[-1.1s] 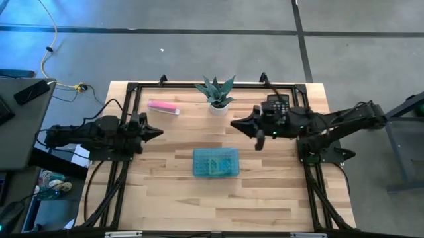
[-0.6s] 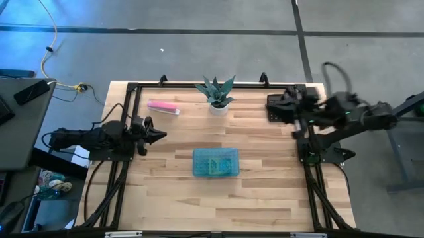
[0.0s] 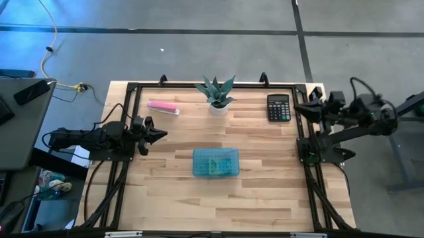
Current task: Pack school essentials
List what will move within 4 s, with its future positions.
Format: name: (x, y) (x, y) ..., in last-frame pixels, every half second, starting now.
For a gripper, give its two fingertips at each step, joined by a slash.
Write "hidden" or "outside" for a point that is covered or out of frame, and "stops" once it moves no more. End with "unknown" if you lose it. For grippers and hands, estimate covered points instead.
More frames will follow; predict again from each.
robot's right gripper: (292, 106)/(292, 106) (281, 122)/(281, 122) (271, 130)/(271, 130) stops

